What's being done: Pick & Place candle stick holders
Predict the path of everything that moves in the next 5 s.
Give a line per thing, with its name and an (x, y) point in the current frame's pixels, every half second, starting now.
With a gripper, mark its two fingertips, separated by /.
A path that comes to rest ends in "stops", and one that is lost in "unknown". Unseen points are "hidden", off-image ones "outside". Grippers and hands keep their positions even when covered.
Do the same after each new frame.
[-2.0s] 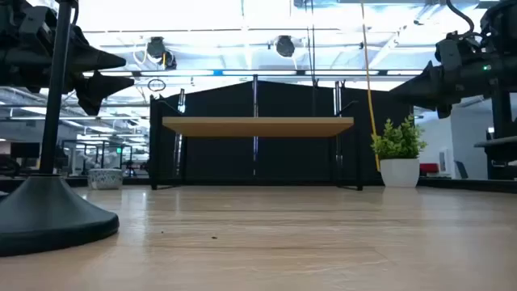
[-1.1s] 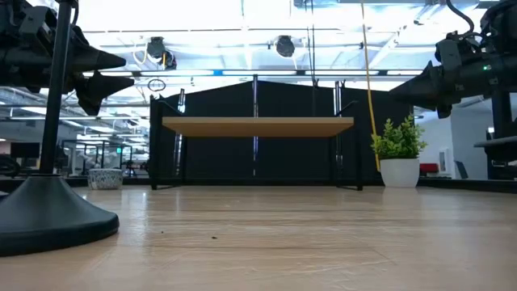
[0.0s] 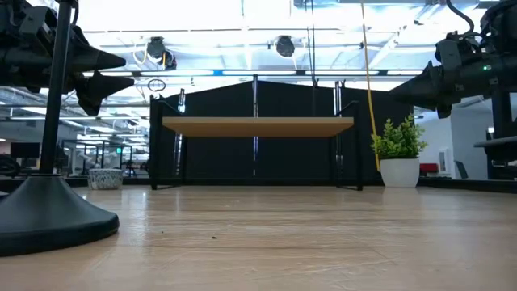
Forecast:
robot's left gripper: (134, 82)/(125, 64) (134, 82)/(125, 64) (134, 82)/(125, 64) (134, 82)/(126, 65) (136, 55)/(129, 36) (140, 43)/(138, 27) (111, 81)/(118, 79) (111, 101)/(118, 102) (106, 109)/(119, 112) (106, 126)/(115, 134) (101, 138)/(113, 138)

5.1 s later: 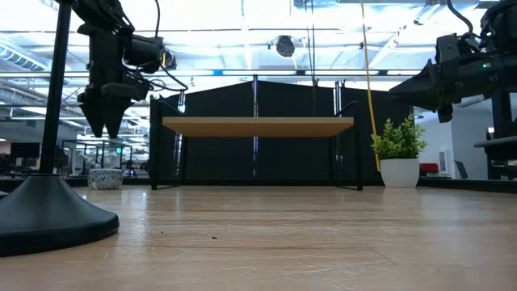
blue-and-white patterned candle holder: (105, 179) (105, 179) (105, 179) (105, 179) (102, 179) (96, 179) (93, 179) (91, 179) (91, 179) (93, 172) (98, 154)
robot's left gripper: (99, 138)/(112, 139) (99, 153)/(115, 153) (105, 170)/(124, 169) (102, 180)/(123, 181) (95, 176)/(113, 183) (94, 175)/(112, 182) (84, 180)/(103, 188) (85, 180)/(104, 188) (86, 181)/(103, 187) (78, 180)/(96, 185) (91, 156)/(109, 156)

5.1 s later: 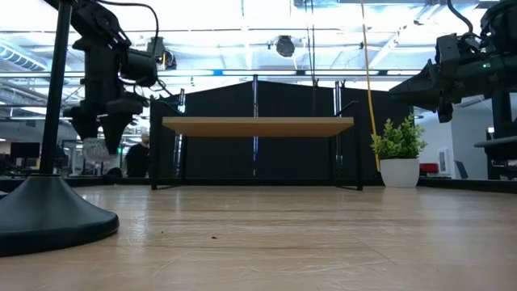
blue-and-white patterned candle holder: (99, 150) (107, 164) (114, 177) (115, 179) (115, 179) (116, 179) (117, 179) (118, 179) (120, 179) (113, 179) (101, 175)
wooden shelf with black metal frame: (257, 141) (257, 141) (257, 141) (257, 141) (257, 141) (259, 141) (262, 141) (267, 141) stops
robot's left gripper: (93, 153)/(112, 154) (94, 154)/(115, 154) (87, 172)/(106, 173) (105, 160)/(123, 159) (118, 158)/(142, 155) (106, 168)/(130, 170) (114, 183)/(138, 185) (105, 186)/(127, 189) (113, 186)/(132, 188) (100, 187)/(119, 189) (91, 185)/(110, 187)

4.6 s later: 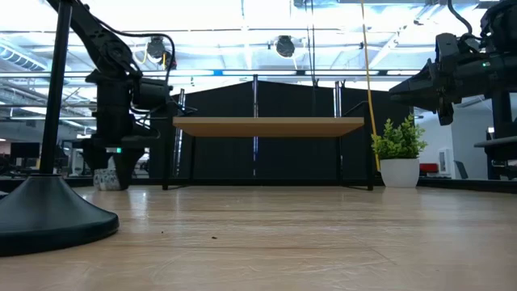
blue-and-white patterned candle holder: (111, 179) (99, 174) (122, 112) (150, 61) (195, 56) (211, 75) (210, 102) (210, 112) (210, 117) stops
robot's left gripper: (98, 187)/(117, 190) (91, 180)/(110, 183) (92, 142)/(115, 139) (154, 63)/(174, 52) (202, 54)/(219, 46) (205, 91)/(223, 88) (207, 113)/(224, 112) (206, 119)/(224, 119) (203, 124)/(222, 125) (201, 123)/(224, 124) (202, 95)/(224, 90)

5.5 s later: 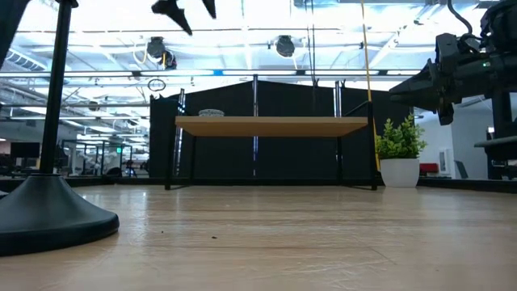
robot's left gripper: (193, 34)/(215, 18) outside outside outside outside outside outside outside outside outside outside

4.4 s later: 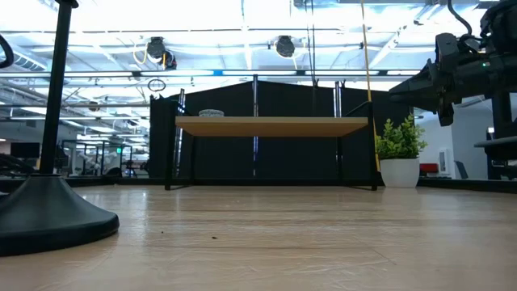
pinkish patterned candle holder: hidden hidden hidden hidden (127, 15) (157, 37) (186, 59) (209, 81) (204, 105) stops
robot's left gripper: outside outside outside outside/(36, 49) (131, 44)/(158, 15) (188, 42)/(211, 23) (208, 60)/(230, 47) (203, 95)/(223, 89) (198, 114)/(218, 111) stops

